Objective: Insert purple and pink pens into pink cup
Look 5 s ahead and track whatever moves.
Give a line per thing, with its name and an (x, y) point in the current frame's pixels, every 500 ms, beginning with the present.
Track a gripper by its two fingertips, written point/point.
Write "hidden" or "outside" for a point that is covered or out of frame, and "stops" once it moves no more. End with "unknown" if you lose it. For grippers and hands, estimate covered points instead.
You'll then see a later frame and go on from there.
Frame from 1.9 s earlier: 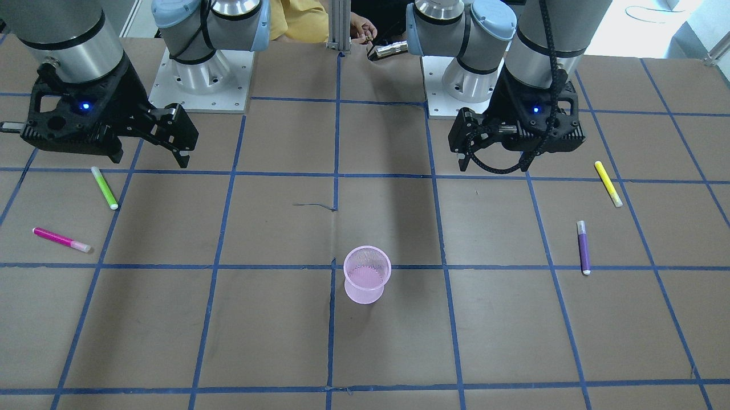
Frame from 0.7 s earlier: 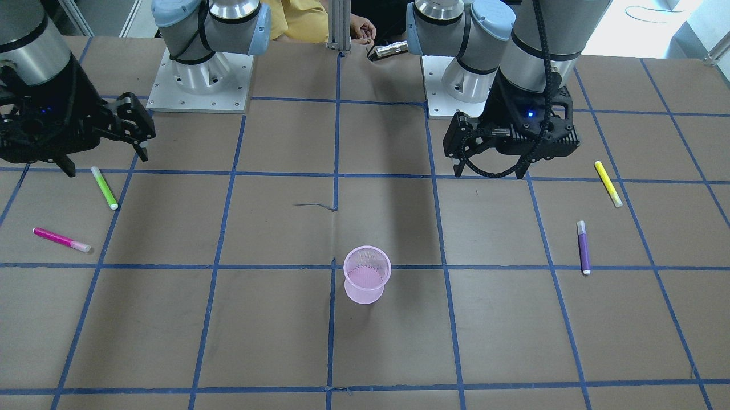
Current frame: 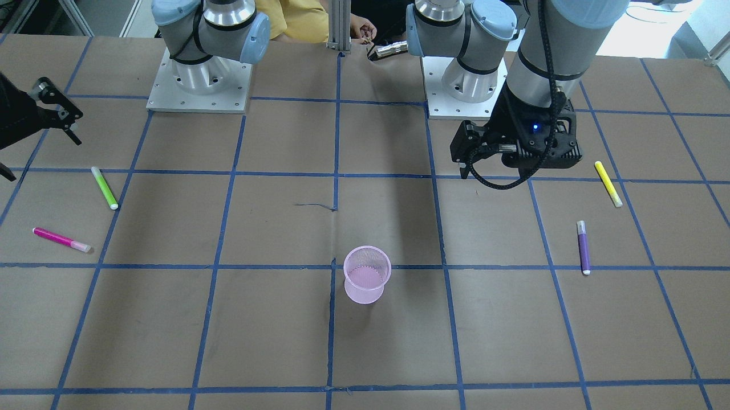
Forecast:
pink pen: (62, 239) (62, 239) (62, 239) (62, 239) (62, 239) (62, 239) (62, 239) (65, 239) (92, 236) (120, 234) (153, 231)
robot's left gripper: (519, 176)/(466, 175) (552, 186)/(499, 185) (548, 194)/(498, 189) (541, 209)/(493, 199) (552, 217)/(505, 208) (581, 238)/(537, 229) (602, 248)/(562, 239) (605, 256)/(565, 248) (603, 261)/(565, 253) (602, 267)/(567, 260) (595, 268)/(573, 264)
robot's right gripper: (75, 143)/(15, 175) (38, 159)/outside (40, 200)/(10, 242) (58, 215)/(39, 257) (56, 220)/(41, 259) (51, 221)/(35, 256) (60, 222)/(44, 253) (60, 233)/(53, 245) (52, 235)/(48, 242) (58, 234)/(54, 241) (138, 224)/(134, 233)

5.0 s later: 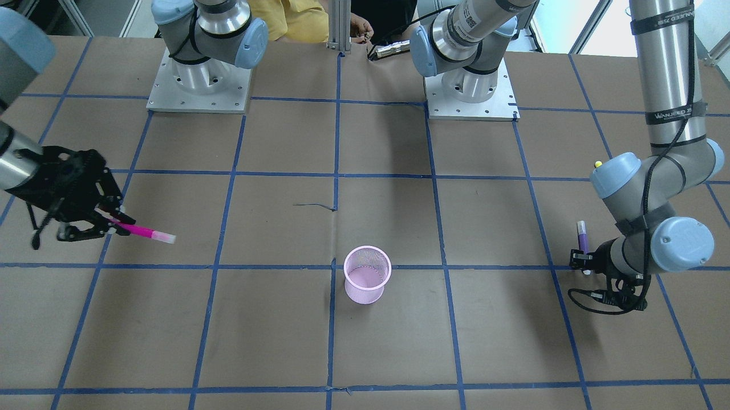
pink pen: (145, 231) (235, 231) (301, 235) (324, 245) (347, 256) (354, 262) (358, 268) stops
purple pen: (583, 247) (587, 246) (589, 243) (588, 239) (586, 235) (577, 239) (566, 244) (537, 251) (480, 260) (424, 270) (400, 272)
robot's left gripper: (596, 268)/(572, 264) (588, 267)/(580, 266) (595, 263)/(587, 262) (599, 258)/(591, 257) (597, 256)/(588, 254) (592, 255)/(584, 253) (590, 257)/(582, 254) (549, 281)/(540, 280) (479, 298)/(470, 297) (431, 287)/(422, 287) (406, 283)/(397, 283)
robot's right gripper: (128, 225)/(125, 234) (236, 219)/(233, 228) (306, 230)/(305, 238) (342, 245)/(342, 253) (346, 252)/(346, 259) (348, 257)/(348, 266) (344, 242)/(343, 280) (286, 212)/(271, 259) (233, 161)/(203, 204) (236, 148)/(189, 182) (236, 154)/(175, 166)

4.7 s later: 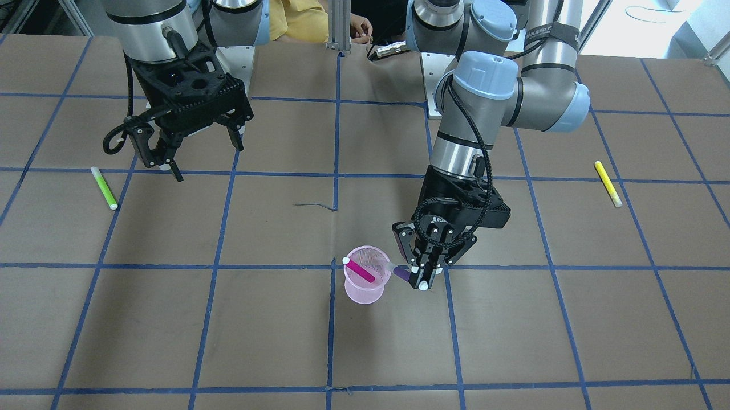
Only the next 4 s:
purple pen: (404, 273) (398, 272) (392, 270) (387, 269) (383, 268) (378, 271) (374, 274) stops
robot's left gripper: (422, 286)/(413, 286) (400, 282)/(392, 282) (398, 279)/(390, 279) (404, 281)/(396, 281) (399, 279)/(390, 280) (401, 280)/(380, 281) (449, 277)/(404, 279) (526, 219)/(478, 217) (531, 172)/(478, 166)
robot's right gripper: (237, 150)/(182, 177) (236, 156)/(174, 163) (236, 156)/(174, 162) (236, 154)/(174, 161) (234, 148)/(171, 154) (236, 145)/(174, 152) (265, 149)/(205, 161) (231, 161)/(169, 168) (204, 138)/(144, 135)

